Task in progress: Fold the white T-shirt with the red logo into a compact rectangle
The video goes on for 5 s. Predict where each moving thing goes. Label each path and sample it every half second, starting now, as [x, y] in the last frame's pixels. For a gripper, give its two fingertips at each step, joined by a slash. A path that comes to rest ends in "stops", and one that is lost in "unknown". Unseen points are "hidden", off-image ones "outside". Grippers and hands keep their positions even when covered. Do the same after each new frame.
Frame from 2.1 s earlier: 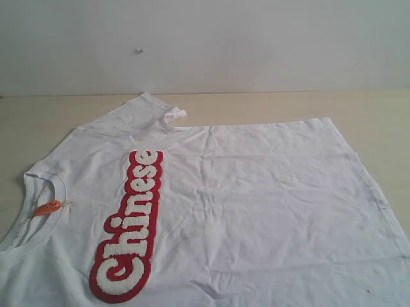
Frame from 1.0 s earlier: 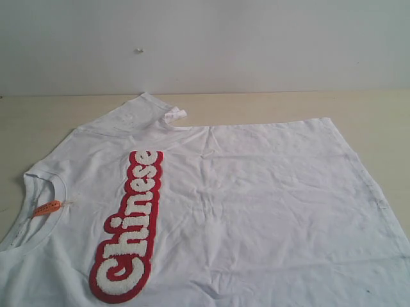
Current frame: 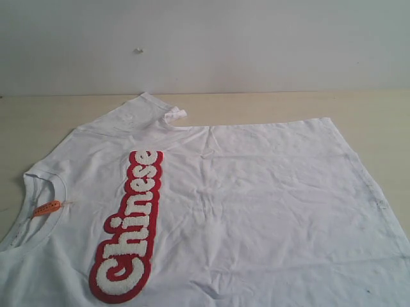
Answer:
robot's left gripper: outside [21, 118]/[22, 118] [26, 149]/[18, 199] [31, 150]/[19, 209] [30, 180]/[12, 229] [37, 188]/[26, 235] [39, 191]/[23, 238] stops
robot's right gripper: outside outside [395, 165]/[406, 128] [381, 179]/[395, 125] [375, 204]/[369, 157] [355, 209]/[349, 165] [368, 206]/[361, 158] [367, 195]/[368, 150] [372, 204]/[360, 157] [373, 205]/[358, 158] [371, 214]/[356, 168]

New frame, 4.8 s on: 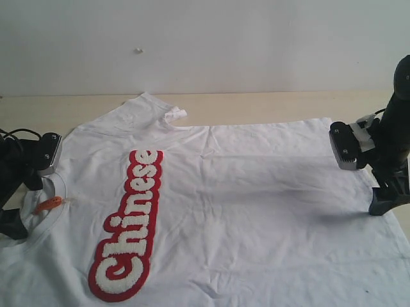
robot's left gripper: [39, 191]/[22, 238] [39, 191]/[22, 238] [39, 191]/[22, 238] [39, 191]/[22, 238] [39, 193]/[21, 240] [38, 193]/[21, 240] [38, 193]/[21, 240] [38, 194]/[21, 241] [39, 196]/[21, 243] [36, 204]/[26, 232] [26, 213]/[24, 218]
robot's right gripper: [372, 216]/[357, 170] [371, 213]/[354, 167] [363, 209]/[359, 164] [378, 226]/[354, 182] [374, 224]/[358, 179] [372, 223]/[358, 178] [361, 221]/[354, 178] [360, 221]/[352, 178] [360, 221]/[352, 177] [356, 205]/[354, 190] [357, 200]/[356, 198]

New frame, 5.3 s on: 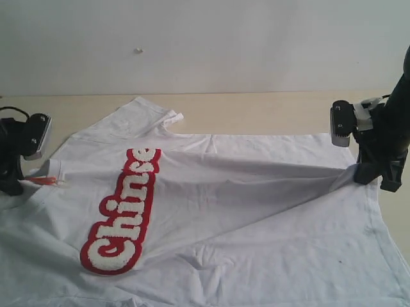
white T-shirt with red logo: [198, 218] [164, 195] [174, 123] [177, 121] [170, 155] [163, 190] [171, 209] [173, 161] [171, 152] [172, 194] [168, 207]
robot's left gripper: [19, 187]/[17, 193] outside outside outside outside outside outside outside outside outside [3, 125]/[5, 130]
robot's right gripper: [360, 182]/[360, 179] [369, 129]/[369, 126] outside outside outside outside [397, 167]/[399, 164] [361, 106]/[363, 103] outside outside [349, 142]/[351, 140]

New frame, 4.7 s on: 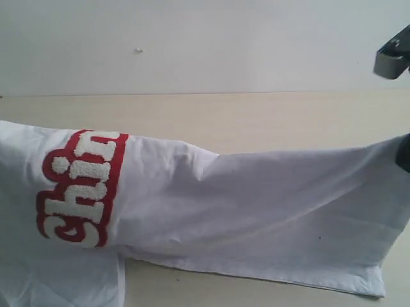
white T-shirt with red logo: [173, 210] [165, 204] [158, 198] [156, 196] [158, 193] [157, 190] [157, 188] [157, 187] [154, 186] [146, 185] [145, 185]
robot's left gripper: outside [17, 130]/[19, 135] [18, 114]/[29, 144] [11, 104]/[27, 150] [24, 96]/[49, 131] outside/[28, 124] [11, 97]/[39, 115] [8, 107]/[31, 108] [14, 113]/[35, 105] [10, 113]/[31, 105] [9, 112]/[31, 105]
robot's right gripper: [401, 170]/[403, 168] [337, 127]/[339, 125] [324, 142]/[339, 112] [322, 141]/[340, 111] [319, 124]/[342, 99] [325, 116]/[349, 96] [321, 112]/[345, 96] [323, 110]/[348, 104] [328, 84]/[353, 85] [340, 65]/[358, 81] [299, 99]/[315, 101]

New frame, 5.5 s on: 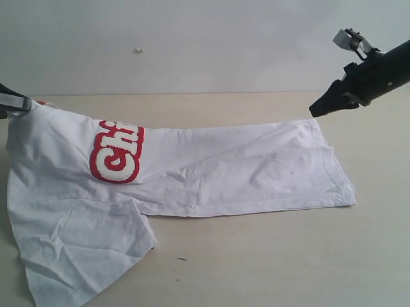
white T-shirt with red logo: [145, 185] [140, 181] [128, 171] [120, 169] [130, 172] [144, 175] [147, 175] stops
robot's left gripper: [9, 112]/[31, 105] [17, 103]/[34, 92] [2, 86]/[12, 60] [0, 88]/[10, 59] [0, 91]/[10, 62] [7, 104]/[22, 88] [37, 111]/[51, 89] [34, 92]/[34, 92] [73, 129]/[73, 129] [119, 219]/[119, 220] [96, 242]/[109, 275]
robot's right gripper: [311, 113]/[312, 113] [334, 160]/[334, 160] [337, 160]/[338, 160] [334, 153]/[334, 153] [285, 163]/[285, 163] [306, 158]/[306, 158] [298, 111]/[299, 111] [298, 110]/[298, 110] [308, 116]/[308, 116] [304, 122]/[304, 121] [303, 119]/[303, 119]

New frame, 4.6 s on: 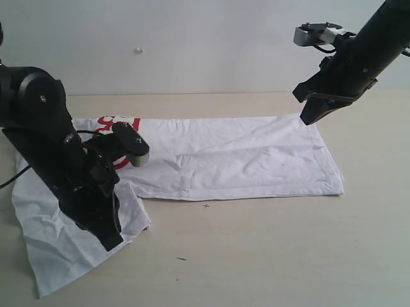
white T-shirt with red logo: [147, 175] [147, 175] [147, 175] [157, 172] [167, 170] [172, 170] [165, 174] stops
robot's left gripper: [116, 234]/[116, 234] [100, 244]/[111, 279] [95, 238]/[104, 267] [89, 277]/[89, 282] [94, 200]/[93, 205] [115, 127]/[110, 152] [124, 121]/[119, 154] [124, 111]/[125, 122] [119, 188]/[119, 188] [109, 170]/[109, 171] [117, 139]/[117, 140]
robot's right gripper: [304, 121]/[304, 121] [303, 119]/[303, 119] [301, 118]/[302, 118] [301, 117]/[301, 117] [300, 116]/[300, 116] [300, 116]/[300, 116] [300, 115]/[300, 115] stops

